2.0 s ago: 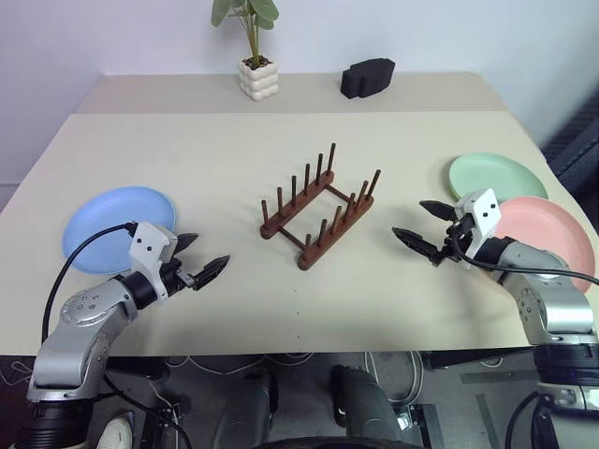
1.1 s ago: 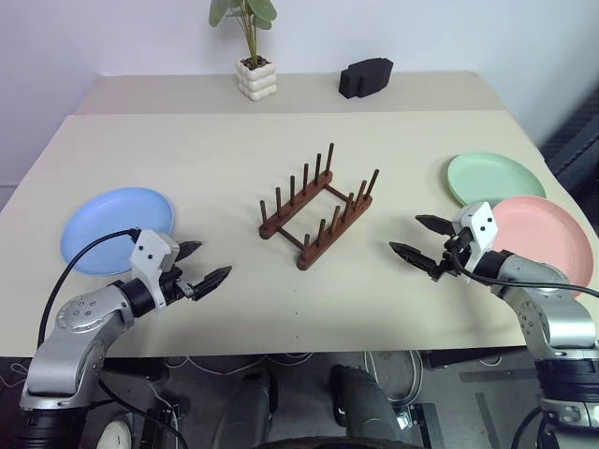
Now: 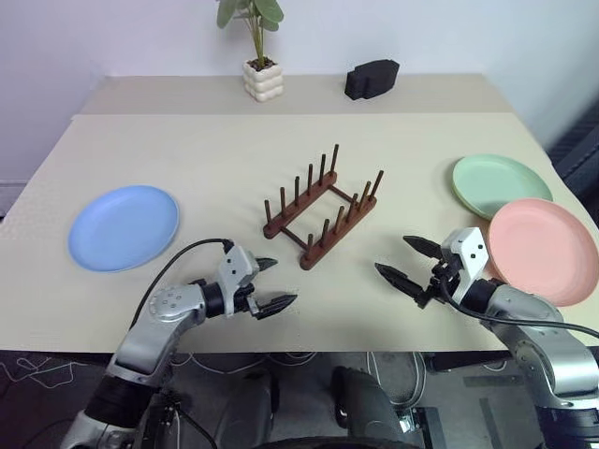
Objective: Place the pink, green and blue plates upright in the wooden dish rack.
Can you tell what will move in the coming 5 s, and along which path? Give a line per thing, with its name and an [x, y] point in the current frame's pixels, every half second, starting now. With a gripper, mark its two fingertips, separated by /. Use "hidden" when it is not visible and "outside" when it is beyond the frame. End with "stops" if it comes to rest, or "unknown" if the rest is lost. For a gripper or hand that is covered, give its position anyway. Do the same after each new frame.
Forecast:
wooden dish rack: [323, 210] [332, 210] [343, 210] [362, 224] [372, 231] [365, 229] [363, 225] [358, 216] [358, 212] [358, 208] [358, 207]
pink plate: [544, 253] [554, 260] [555, 260] [556, 259] [556, 259] [548, 254] [546, 253] [544, 251] [545, 252] [545, 252] [549, 240]
green plate: [503, 188] [514, 194] [515, 195] [516, 192] [517, 192] [507, 189] stops
blue plate: [124, 227] [134, 223] [135, 223] [132, 222] [133, 222] [126, 224] stops
left gripper: [278, 262]/[298, 296] [310, 245]/[334, 276] [314, 253]/[326, 261] [311, 251]/[317, 266] [315, 252]/[320, 269] [297, 256]/[300, 279] [299, 275]/[300, 278] [316, 254]/[317, 256] [324, 266]/[325, 269] [333, 279]/[333, 282] [341, 281]/[342, 284]
right gripper: [402, 238]/[374, 264] [401, 238]/[373, 263] [396, 239]/[368, 265] [408, 266]/[380, 293] [416, 276]/[386, 302] [415, 272]/[396, 289] [411, 272]/[409, 275] [410, 254]/[408, 256] [450, 245]/[429, 259] [489, 236]/[450, 262] [515, 245]/[478, 265]

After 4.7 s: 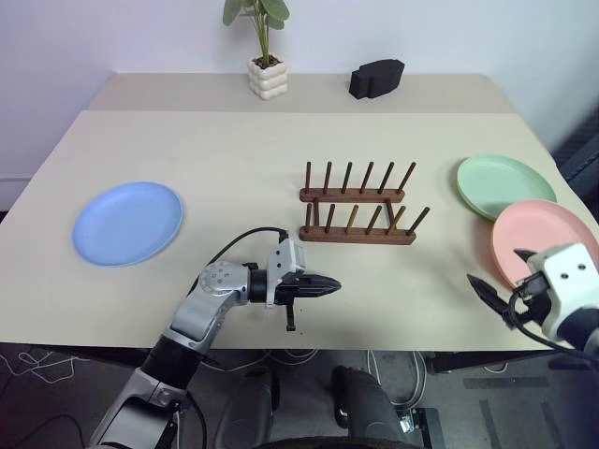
pink plate: [548, 254] [551, 231] [554, 208] [516, 148] [444, 93] [428, 120] [438, 123] [443, 137] [443, 164] [441, 179] [440, 180]
left gripper: [341, 283]/[342, 286] [341, 279]/[342, 282] [341, 275]/[342, 278] [340, 266]/[341, 269] [332, 253]/[333, 256] [323, 249]/[324, 252] [323, 249]/[324, 252] [323, 249]/[324, 252] [323, 249]/[324, 252] [320, 248]/[321, 251] [315, 246]/[316, 249]
right gripper: [514, 250]/[467, 274] [516, 241]/[486, 259] [519, 232]/[504, 243] [492, 175]/[487, 180] [446, 103]/[441, 106] [446, 117]/[441, 118] [459, 118]/[454, 119] [466, 129]/[461, 130] [481, 134]/[473, 132] [507, 124]/[486, 128] [522, 140]/[485, 155]

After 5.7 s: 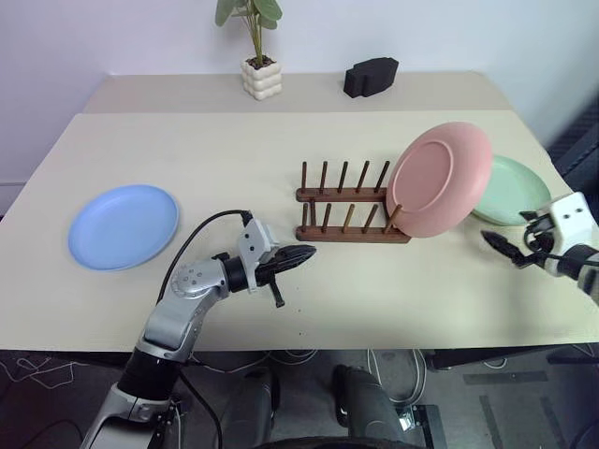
green plate: [501, 190] [516, 186] [577, 153] [499, 33] [392, 76] [375, 122] [372, 145] [365, 168] [362, 174] stops
left gripper: [315, 248]/[316, 251] [317, 251]/[318, 254] [317, 253]/[318, 256] [312, 250]/[313, 253] [303, 250]/[303, 253] [302, 248]/[303, 251] [303, 248]/[304, 250] [303, 247]/[304, 250] [303, 247]/[304, 250] [125, 154]/[171, 164] [33, 224]/[62, 223]
right gripper: [519, 213]/[481, 231] [495, 209]/[482, 218] [540, 187]/[534, 193] [474, 62]/[467, 68] [399, 77]/[393, 79] [392, 103]/[387, 104] [394, 108]/[387, 109] [396, 109]/[385, 109] [406, 92]/[395, 91] [333, 122]/[308, 166] [314, 136]/[291, 178]

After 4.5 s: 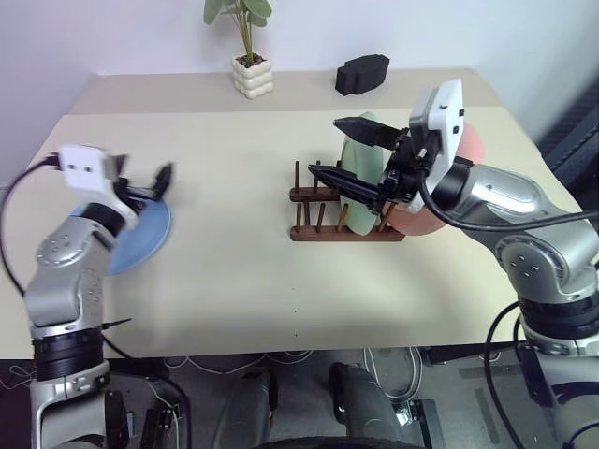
blue plate: [115, 232] [115, 230] [119, 221] [155, 180] [225, 88] [275, 91] [274, 94] [271, 98] [258, 59] [257, 56] [294, 114]
left gripper: [125, 154]/[171, 164] [33, 224]/[62, 223] [59, 230]/[72, 232] [102, 186]/[106, 190] [160, 68]/[165, 70] [212, 60]/[217, 61] [190, 51]/[216, 49] [153, 33]/[205, 21] [116, 103]/[168, 108] [126, 145]/[173, 160] [187, 196]/[222, 217]
right gripper: [333, 122]/[308, 166] [314, 136]/[291, 178] [314, 137]/[291, 179] [312, 139]/[290, 183] [294, 143]/[279, 192] [283, 136]/[273, 183] [274, 156]/[272, 173] [269, 163]/[270, 169] [264, 111]/[249, 119] [267, 94]/[247, 103] [302, 122]/[283, 124]

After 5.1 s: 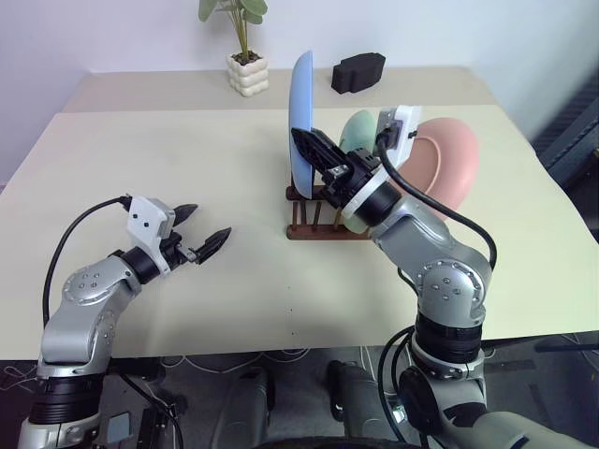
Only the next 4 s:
pink plate: [428, 175] [428, 175] [428, 175] [428, 175] [428, 175] [428, 175] [430, 178] [423, 177] [415, 175]
blue plate: [301, 125] [300, 130] [299, 138] [302, 150] [305, 163] [308, 172] stops
left gripper: [198, 205]/[231, 227] [198, 199]/[231, 223] [197, 197]/[231, 222] [196, 197]/[230, 222] [196, 198]/[230, 222] [197, 199]/[232, 223] [211, 204]/[242, 230] [233, 218]/[259, 249] [255, 232]/[277, 268]
right gripper: [310, 128]/[291, 129] [308, 131]/[290, 133] [307, 139]/[288, 139] [310, 145]/[292, 146] [315, 147]/[286, 147] [331, 132]/[295, 139] [405, 62]/[371, 84] [424, 109]/[404, 124] [443, 157]/[438, 163]

